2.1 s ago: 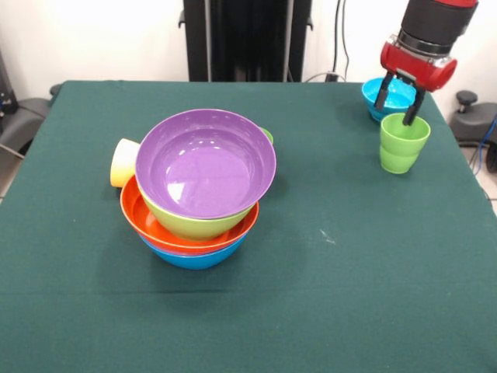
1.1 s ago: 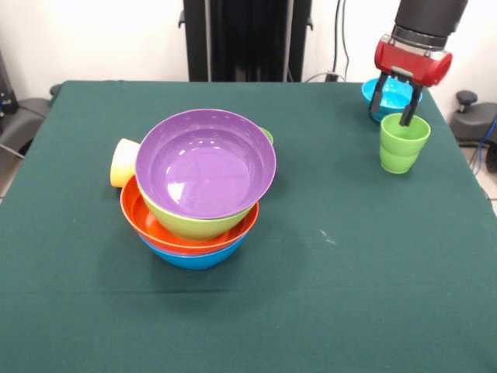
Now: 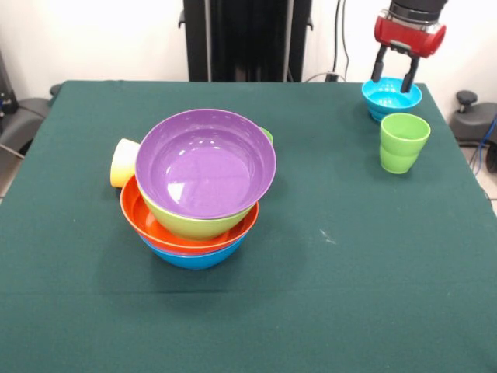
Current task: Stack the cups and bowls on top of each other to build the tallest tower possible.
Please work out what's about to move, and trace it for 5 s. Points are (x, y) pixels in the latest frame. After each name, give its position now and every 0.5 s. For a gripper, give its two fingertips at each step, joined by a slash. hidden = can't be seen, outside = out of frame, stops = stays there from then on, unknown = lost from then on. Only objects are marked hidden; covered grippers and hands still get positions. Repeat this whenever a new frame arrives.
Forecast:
gripper: (401, 92)/(379, 84) (416, 87)/(394, 80) (413, 90)/(392, 82) (404, 100)/(384, 91) (402, 103)/(382, 94) (414, 99)/(393, 91) (428, 90)/(406, 83) (440, 87)/(417, 80) (444, 97)/(422, 89) (432, 103)/(411, 94) (424, 107)/(403, 98)

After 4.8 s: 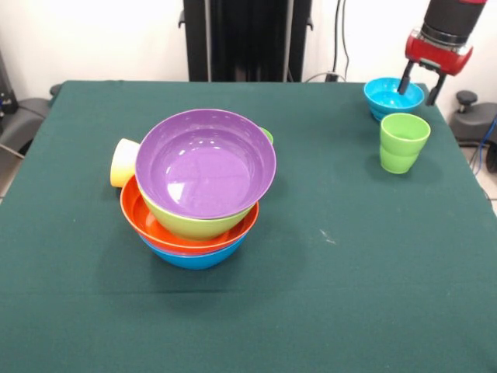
small light blue bowl: (394, 99) (390, 98) (386, 96) (374, 93) (375, 94) (371, 74) (360, 52) (353, 47) (315, 54) (292, 63) (288, 77)
gripper: (427, 105)/(406, 96) (414, 112)/(394, 103) (405, 117)/(386, 108) (392, 112)/(391, 111) (394, 108)/(394, 108) (396, 93)/(396, 93) (381, 67)/(381, 67) (372, 68)/(372, 68) (343, 75)/(343, 75) (314, 86)/(314, 86) (322, 101)/(322, 101)

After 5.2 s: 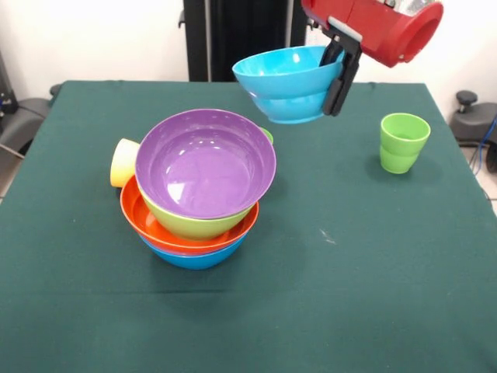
small light blue bowl: (289, 83) (266, 96) (221, 109) (200, 116) (189, 121) (176, 124) (176, 134) (184, 162) (185, 169) (182, 151) (177, 131)
gripper: (322, 109)/(322, 109) (304, 124)/(304, 124) (263, 139)/(263, 139) (244, 146)/(244, 146) (233, 153)/(233, 153) (220, 156)/(220, 156) (219, 167)/(219, 167) (222, 194)/(222, 194) (222, 204)/(222, 204) (220, 185)/(220, 185) (216, 162)/(216, 162)

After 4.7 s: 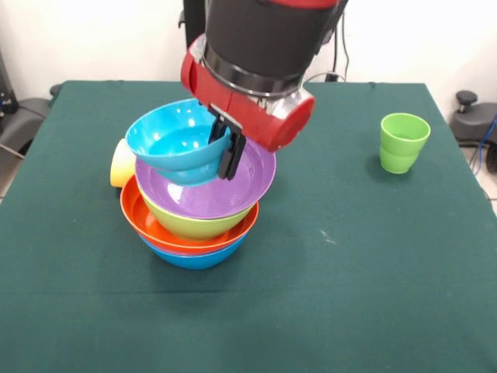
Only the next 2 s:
small light blue bowl: (179, 141) (175, 124) (181, 122) (185, 121) (184, 125)
gripper: (218, 176)/(218, 176) (216, 159)/(216, 159) (218, 157)/(218, 157) (221, 152)/(221, 152) (220, 157)/(220, 157)

